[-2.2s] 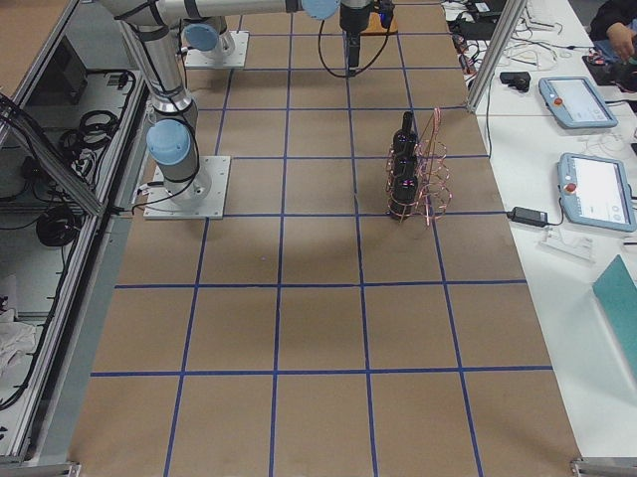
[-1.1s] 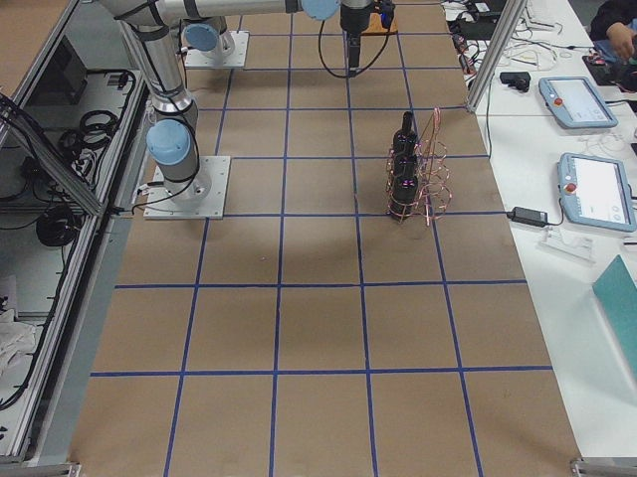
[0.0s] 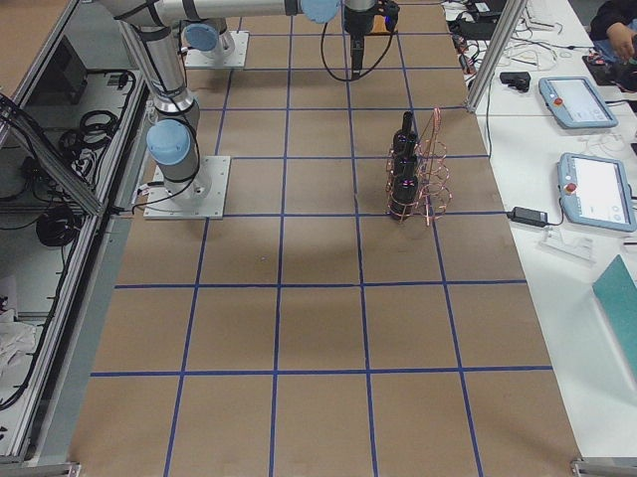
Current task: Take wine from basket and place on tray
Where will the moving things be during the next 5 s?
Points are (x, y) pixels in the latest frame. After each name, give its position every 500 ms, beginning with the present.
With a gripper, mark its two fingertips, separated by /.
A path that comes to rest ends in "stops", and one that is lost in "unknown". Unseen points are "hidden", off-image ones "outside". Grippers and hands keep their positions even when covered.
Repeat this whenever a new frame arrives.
dark wine bottle: (404, 170) (404, 170) (404, 170) (404, 170) (404, 170) (404, 170) (404, 169) (405, 167) (405, 166) (403, 153) (392, 134)
robot's right gripper: (356, 60)/(356, 79) (370, 76)/(374, 96) (389, 104)/(396, 125) (402, 124)/(408, 144) (408, 132)/(413, 152) (412, 136)/(416, 152) (410, 137)/(414, 152) (409, 141)/(411, 149) (407, 139)/(409, 147) (405, 125)/(407, 133) (385, 98)/(388, 106)

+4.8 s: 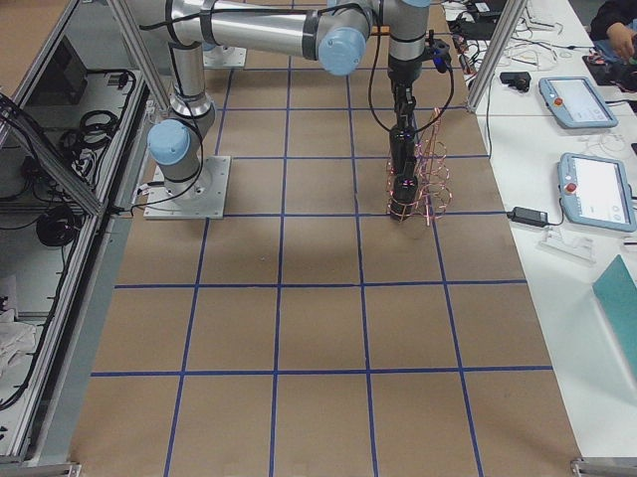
dark wine bottle: (402, 143) (381, 124) (360, 104) (358, 82) (355, 76) (351, 77) (347, 79) (345, 80) stops
robot's right gripper: (397, 111)/(400, 119) (373, 88)/(376, 96) (364, 67)/(366, 75) (361, 44)/(361, 51) (360, 39)/(361, 45) (356, 43)/(355, 49) (350, 47)/(350, 53) (347, 49)/(347, 54) (346, 47)/(345, 55) (349, 33)/(347, 49) (367, 39)/(366, 56)

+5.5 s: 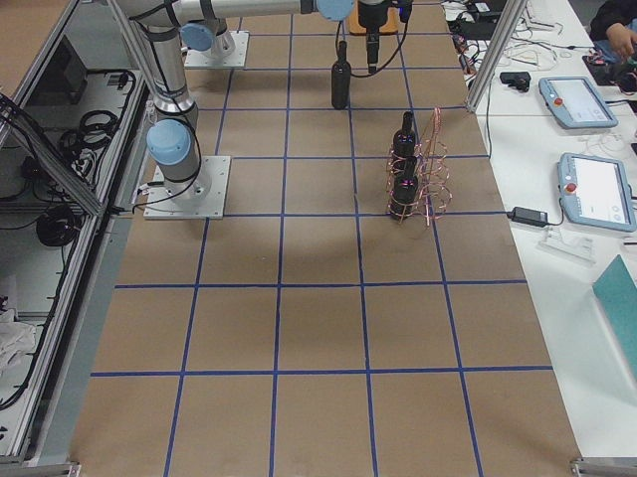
dark wine bottle: (340, 81) (340, 81) (340, 81) (340, 82) (341, 82) (341, 82) (341, 77) (347, 55) (354, 30) hidden hidden
robot's left gripper: outside (342, 18)/(348, 31) (341, 34)/(347, 47) (339, 42)/(345, 55) (339, 49)/(343, 58) (337, 52)/(340, 58) (337, 49)/(339, 54) (341, 30)/(342, 36) outside/(357, 3) outside outside
robot's right gripper: (372, 54)/(372, 73) (365, 59)/(368, 77) (363, 60)/(367, 78) (362, 59)/(366, 77) (359, 63)/(363, 81) stops

